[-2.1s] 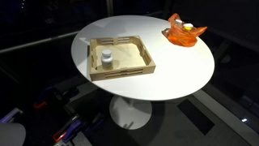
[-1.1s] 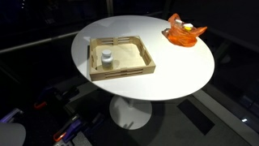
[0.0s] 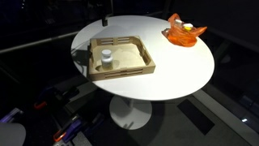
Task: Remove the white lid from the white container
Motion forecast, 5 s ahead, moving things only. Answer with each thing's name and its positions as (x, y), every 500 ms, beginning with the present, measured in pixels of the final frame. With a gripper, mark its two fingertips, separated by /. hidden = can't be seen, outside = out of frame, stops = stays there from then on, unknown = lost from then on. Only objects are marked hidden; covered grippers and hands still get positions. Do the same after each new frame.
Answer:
white container with yellow label: (107, 62) (107, 62) (107, 62) (107, 62) (107, 62) (107, 62) (107, 62) (108, 62) (108, 62) (110, 61) (112, 59)
gripper: (105, 26)/(92, 20) (105, 35)/(95, 29) (105, 48)/(96, 40) (107, 53)/(98, 45) (108, 57)/(99, 49) (108, 58)/(101, 51) (109, 57)/(102, 51) (109, 57)/(103, 51) (108, 56)/(104, 52) (110, 54)/(106, 51) (114, 52)/(108, 50)

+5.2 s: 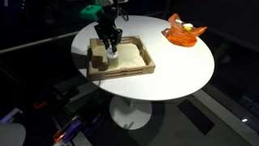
white lid: (112, 50) (114, 48) (112, 49) (111, 48) (112, 47) (112, 46) (113, 46) (115, 45) (115, 43) (114, 42) (113, 36)
white container with yellow label: (113, 59) (116, 57) (113, 58) (113, 58) (113, 57) (113, 56) (114, 55) (115, 54) (116, 52) stops
gripper: (115, 52)/(109, 50) (119, 49)/(111, 48) (117, 50)/(109, 49) (113, 53)/(107, 51) (113, 52)/(108, 50) (113, 49)/(110, 45) (113, 49)/(111, 46) (115, 48)/(113, 44) (116, 46)/(114, 42) (115, 45)/(111, 41) (114, 40)/(110, 36)

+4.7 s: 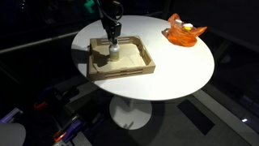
white lid: (114, 41) (116, 37) (125, 38) (129, 42) (132, 48) (133, 52) (132, 55) (132, 60) stops
gripper: (115, 44)/(111, 40) (116, 37)/(112, 34) (127, 39)/(123, 36) (134, 47)/(131, 44) (137, 52)/(134, 48) (134, 55)/(131, 52) (133, 58)/(130, 54) (135, 54)/(129, 48) (131, 38)/(123, 33) (127, 16)/(113, 12) (125, 10)/(110, 7)

